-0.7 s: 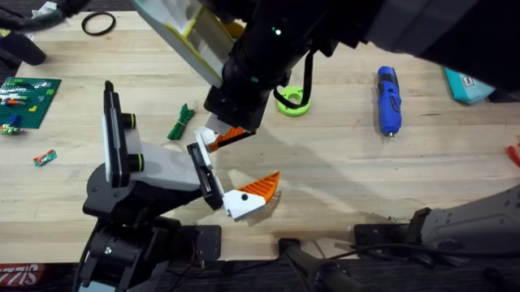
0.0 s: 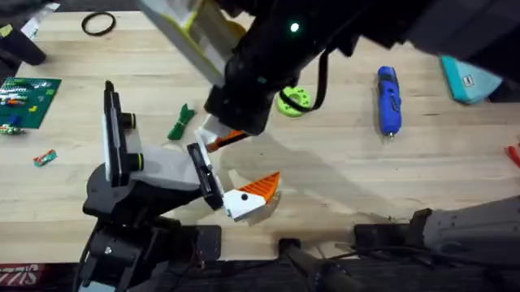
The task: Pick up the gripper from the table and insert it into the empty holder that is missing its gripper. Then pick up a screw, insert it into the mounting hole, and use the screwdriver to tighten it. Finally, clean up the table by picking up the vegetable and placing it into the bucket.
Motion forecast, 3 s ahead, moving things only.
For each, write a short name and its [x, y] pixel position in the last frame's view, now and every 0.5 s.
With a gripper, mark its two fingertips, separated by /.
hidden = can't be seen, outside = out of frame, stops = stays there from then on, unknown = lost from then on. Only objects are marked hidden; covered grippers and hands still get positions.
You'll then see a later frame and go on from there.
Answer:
right gripper: [211, 130]/[237, 44] [210, 130]/[230, 47] [208, 131]/[223, 50] [207, 132]/[218, 52] [207, 134]/[218, 55] [205, 139]/[212, 59] [206, 149]/[216, 54]

